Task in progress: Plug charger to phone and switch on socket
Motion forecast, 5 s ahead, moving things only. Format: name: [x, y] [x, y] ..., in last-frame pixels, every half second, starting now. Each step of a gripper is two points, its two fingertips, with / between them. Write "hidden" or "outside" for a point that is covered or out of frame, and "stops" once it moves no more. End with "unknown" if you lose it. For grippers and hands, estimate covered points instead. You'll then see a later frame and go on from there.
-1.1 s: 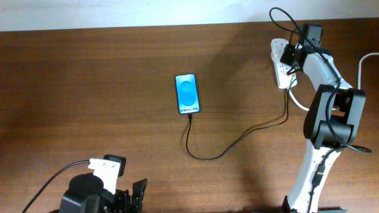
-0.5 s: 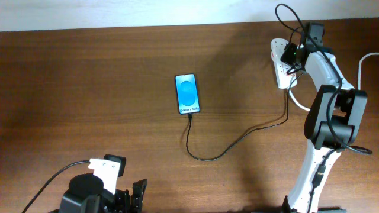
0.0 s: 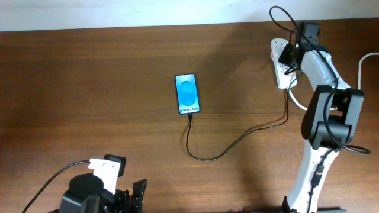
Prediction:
robot's right gripper: [288, 61]/[289, 61] [278, 63]/[278, 63] [280, 64]/[300, 75] [278, 60]/[298, 62] [272, 60]/[292, 61] [271, 57]/[290, 62] [272, 51]/[289, 60] [271, 50]/[288, 60] stops

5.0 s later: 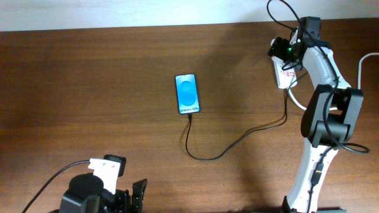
robot's left gripper: [114, 175]/[146, 182] [114, 175]/[146, 182] [114, 175]/[146, 182] [114, 175]/[146, 182] [114, 175]/[146, 182] [114, 175]/[146, 182] [114, 175]/[146, 182] [114, 175]/[146, 182] [83, 153]/[118, 151] [96, 131]/[128, 132] [100, 134]/[131, 135]
robot's right gripper: [268, 51]/[287, 61] [261, 53]/[282, 64] [291, 87]/[292, 87] [284, 190]/[318, 191] [281, 145]/[316, 142] [259, 131]/[289, 126] [256, 131]/[285, 126] stops

